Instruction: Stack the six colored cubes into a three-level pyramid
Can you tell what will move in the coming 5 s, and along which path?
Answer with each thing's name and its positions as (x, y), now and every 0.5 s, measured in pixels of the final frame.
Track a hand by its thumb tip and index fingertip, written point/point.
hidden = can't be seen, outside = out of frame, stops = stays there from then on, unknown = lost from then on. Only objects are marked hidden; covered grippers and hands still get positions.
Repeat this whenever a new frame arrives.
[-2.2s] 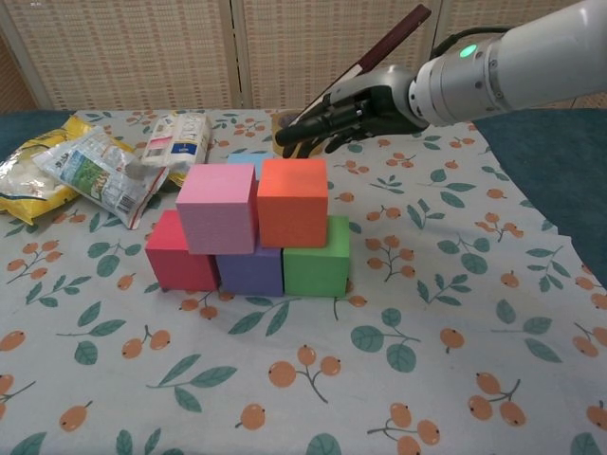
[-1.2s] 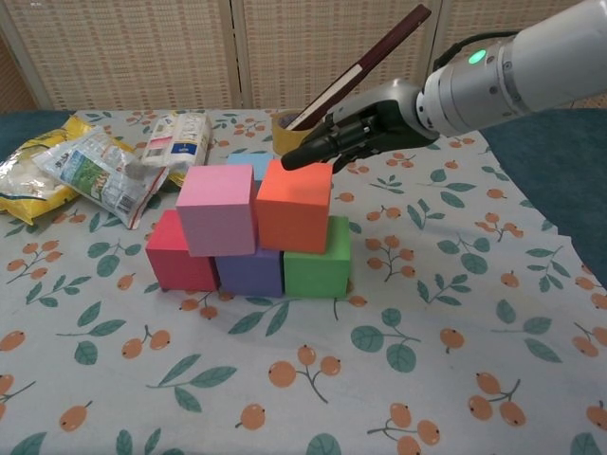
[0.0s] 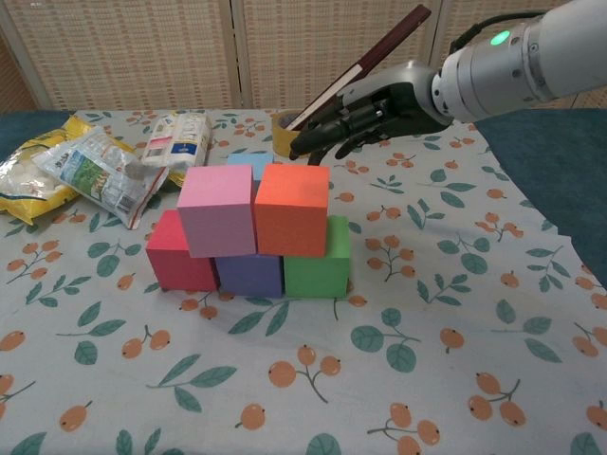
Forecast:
five-fingered robot hand: (292, 149)/(311, 169) (385, 154)/(381, 171) (388, 194)/(381, 207) (370, 211)/(364, 224) (350, 208)/(347, 222) (391, 171)/(380, 183) (400, 144)/(377, 121) (365, 145)/(318, 82) (320, 162)/(254, 108) (300, 184)/(226, 151) (287, 192)/(218, 162)

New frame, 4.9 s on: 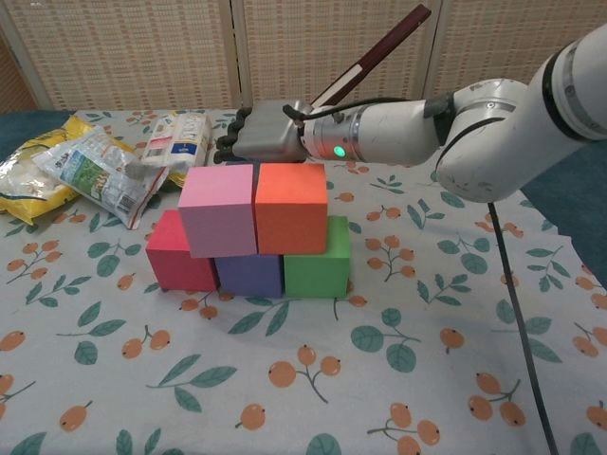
light blue cube: (250, 182) (250, 182) (253, 177) (259, 152) (246, 104) (277, 61) (304, 97) (292, 142) (281, 147) (271, 154) (270, 155)
five-fingered robot hand: (288, 192)/(217, 162) (284, 192)/(220, 163) (281, 186)/(230, 162) (288, 158)/(241, 131) (280, 109)/(229, 73) (322, 61)/(248, 25) (351, 91)/(266, 62) (337, 132)/(251, 109) (326, 138)/(241, 115) (314, 139)/(193, 103) (307, 127)/(174, 77)

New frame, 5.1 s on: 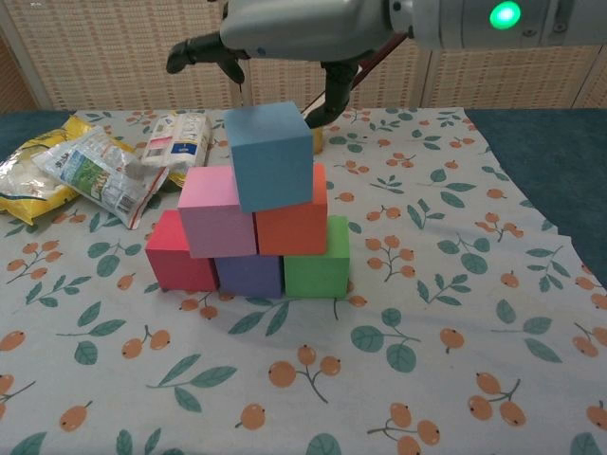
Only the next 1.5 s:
five-fingered robot hand: (306, 124)/(172, 71) (325, 96)/(239, 48) (496, 111)/(418, 42) outside

